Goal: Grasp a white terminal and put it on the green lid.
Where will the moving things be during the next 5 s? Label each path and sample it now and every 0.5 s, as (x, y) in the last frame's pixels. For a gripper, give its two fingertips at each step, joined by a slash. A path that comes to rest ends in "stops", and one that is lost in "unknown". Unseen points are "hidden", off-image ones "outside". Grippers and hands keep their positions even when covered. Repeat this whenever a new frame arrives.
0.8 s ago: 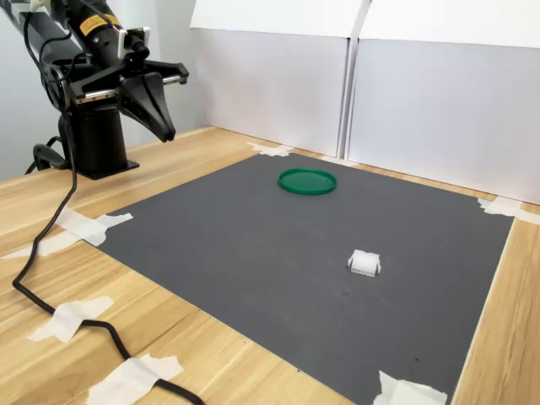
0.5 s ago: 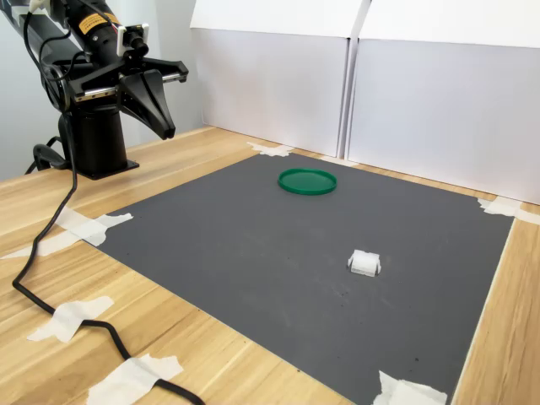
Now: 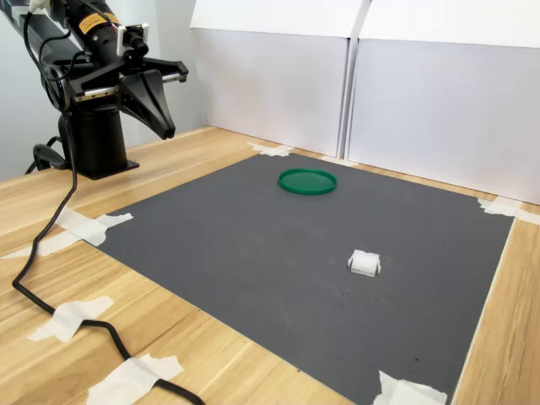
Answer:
black robot gripper: (165, 138)/(171, 136) (176, 102)/(182, 100) (189, 104)/(195, 101) (212, 109)/(218, 107) (252, 117)/(255, 115) (292, 123)/(294, 120) (330, 143)/(331, 139) (358, 195)/(352, 180) (369, 248)/(354, 213) (366, 273)/(353, 235) (366, 277)/(357, 249)

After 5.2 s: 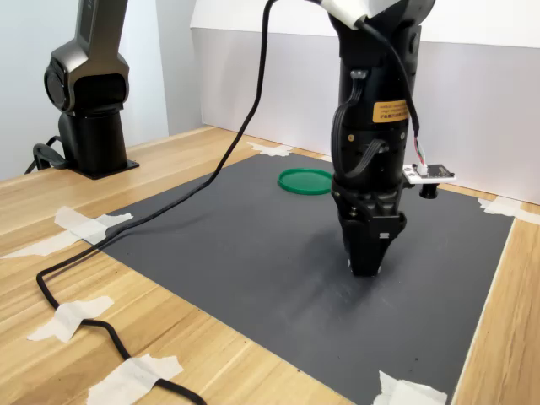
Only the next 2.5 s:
white terminal: (364, 263) (366, 222) (362, 116) (314, 119) (313, 130) (313, 142)
black robot gripper: (364, 274)/(359, 255) (365, 230)/(360, 218) (365, 122)/(353, 116) (317, 125)/(306, 118) (317, 136)/(306, 129) (316, 148)/(306, 141)

